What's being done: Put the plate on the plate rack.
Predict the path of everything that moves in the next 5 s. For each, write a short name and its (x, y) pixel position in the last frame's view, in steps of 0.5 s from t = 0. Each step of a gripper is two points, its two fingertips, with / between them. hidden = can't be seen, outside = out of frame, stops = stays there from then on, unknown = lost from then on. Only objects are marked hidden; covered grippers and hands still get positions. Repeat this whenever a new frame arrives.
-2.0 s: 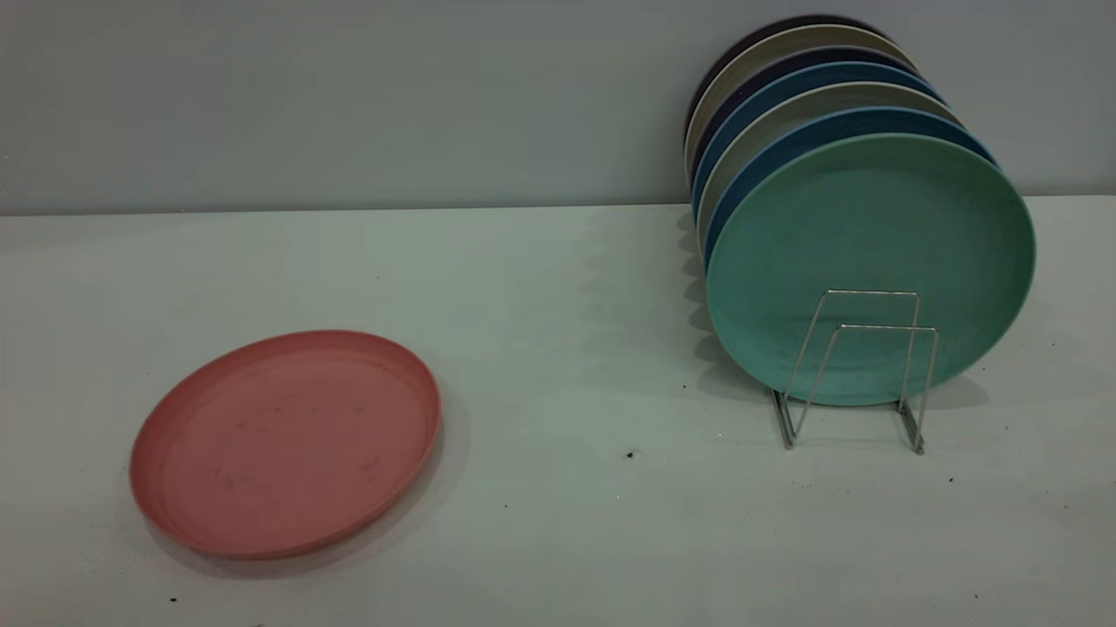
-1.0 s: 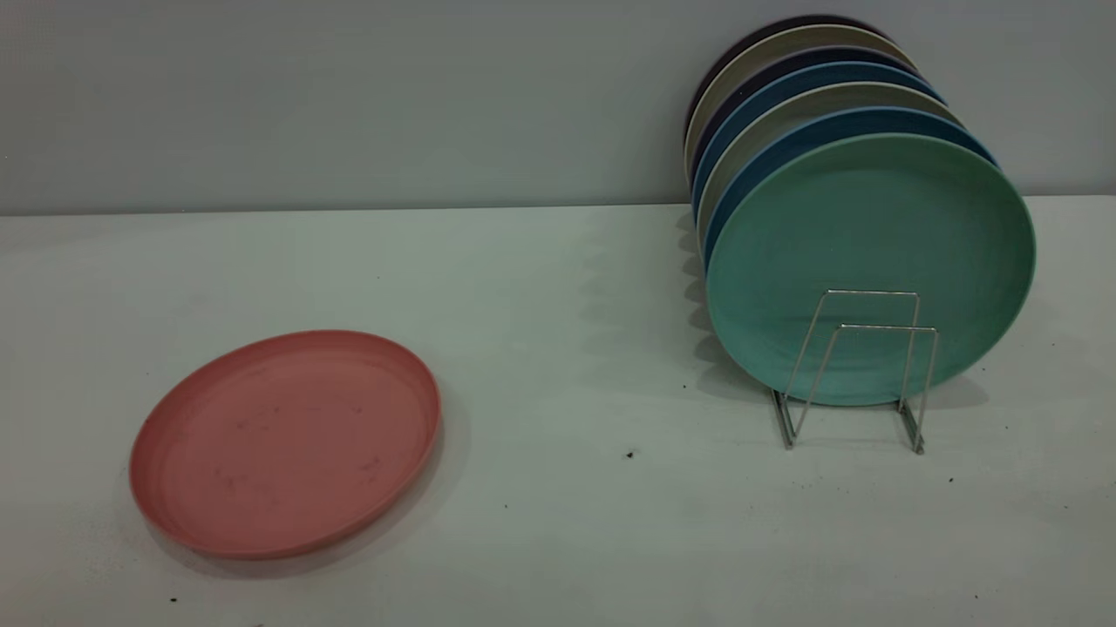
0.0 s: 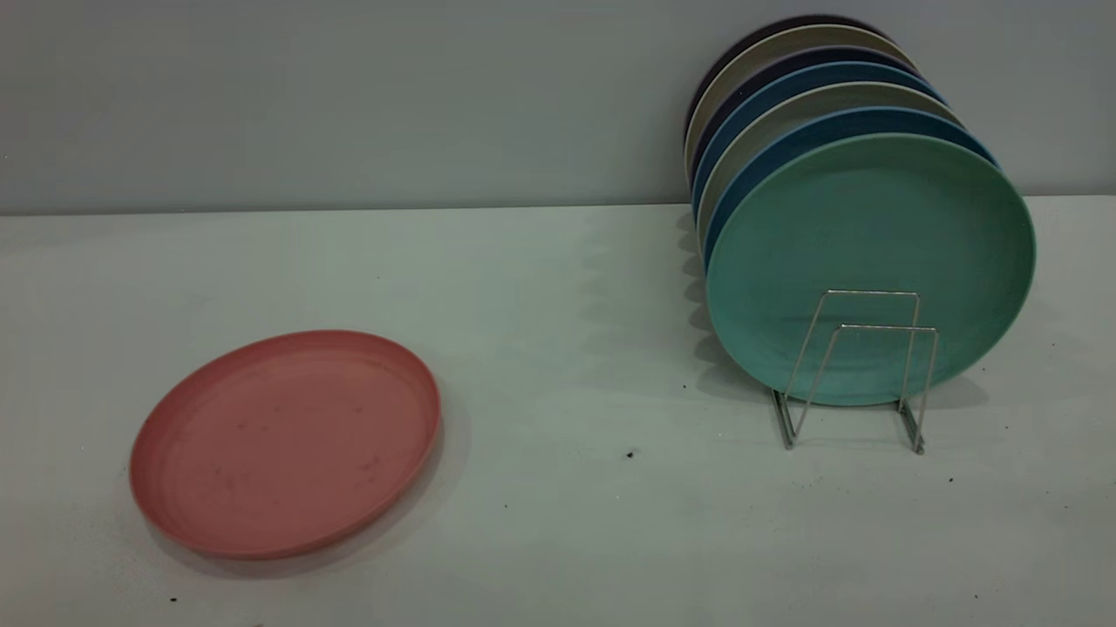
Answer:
pink plate: (286, 444) (286, 444) (286, 444) (286, 444) (286, 444) (286, 444) (289, 442) (298, 442) (336, 442) (420, 387) (596, 364)
robot's left gripper: outside outside outside outside/(39, 407) (86, 477)/(159, 437) (94, 513)/(166, 469) (135, 482)/(197, 435) (150, 484)/(197, 448) (186, 478)/(188, 476) (243, 396)/(244, 395) (441, 356)/(442, 355)
robot's right gripper: outside outside outside outside outside outside outside outside outside (1050, 265)/(1096, 287) (910, 286)/(949, 316)

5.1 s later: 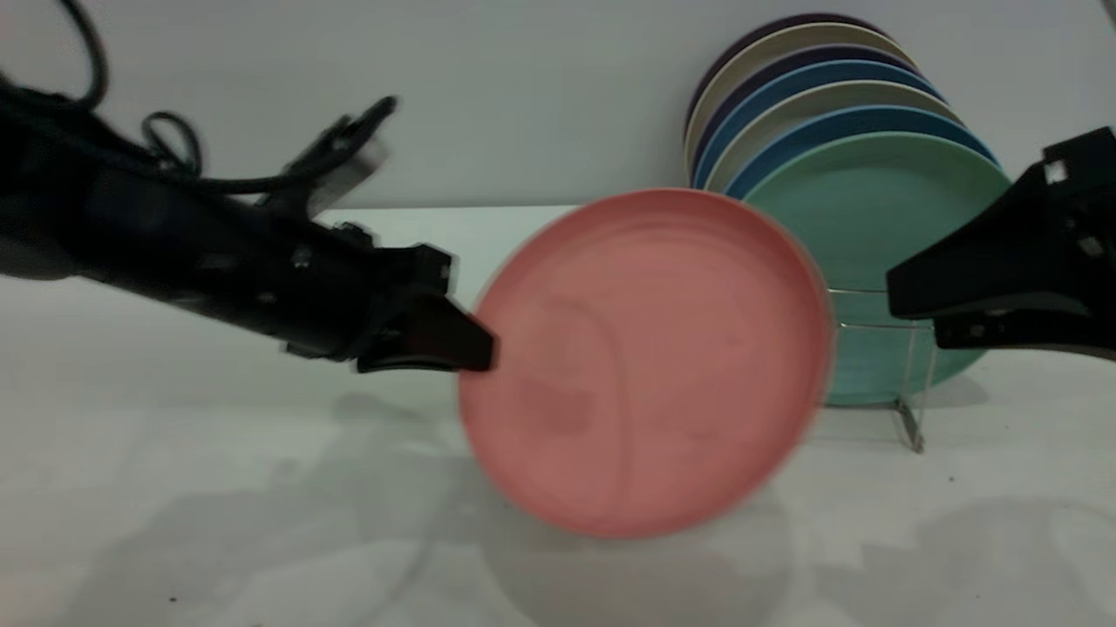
pink plate: (647, 362) (855, 366) (874, 387) (951, 372) (982, 335) (975, 281) (963, 233) (939, 197) (914, 162) (909, 175) (909, 203)
robot's left gripper: (490, 354)/(491, 353) (663, 349)/(664, 348) (561, 289)/(575, 276) (403, 313)/(429, 286) (398, 316)/(426, 290) (396, 317)/(424, 291) (395, 318)/(423, 292) (390, 319)/(420, 294) (388, 324)/(417, 301) stops
robot's right gripper: (896, 293)/(934, 323) (886, 280)/(921, 308) (928, 325)/(946, 333) (985, 289)/(999, 275) (1014, 188)/(1016, 162) (1020, 162)/(1012, 132) (938, 142)/(927, 113) (889, 66)/(878, 39) (878, 78)/(870, 53) (900, 82)/(891, 57) (881, 134)/(873, 111)

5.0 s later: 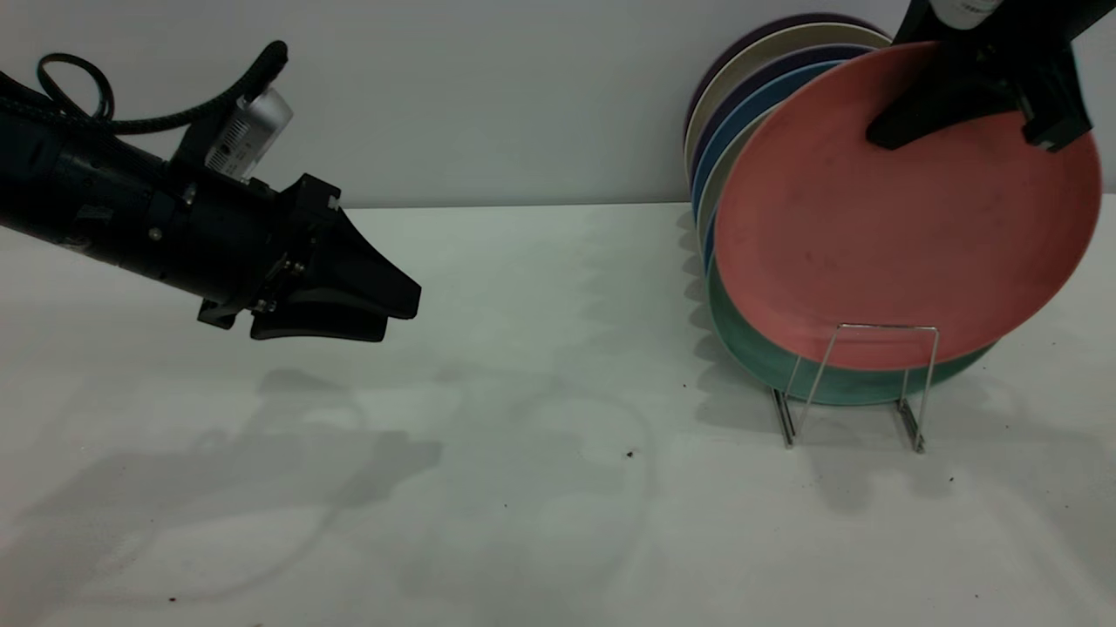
pink plate: (909, 206) (877, 229) (879, 268) (888, 303) stops
robot's left gripper: (385, 325)/(414, 303) (384, 325)/(414, 303) (384, 326)/(414, 302) (300, 337)/(338, 319) outside/(9, 296) outside outside outside outside outside outside
robot's right gripper: (878, 137)/(871, 114) (862, 172)/(855, 149) (864, 199)/(853, 142) (921, 137)/(972, 139) outside outside outside outside outside outside outside

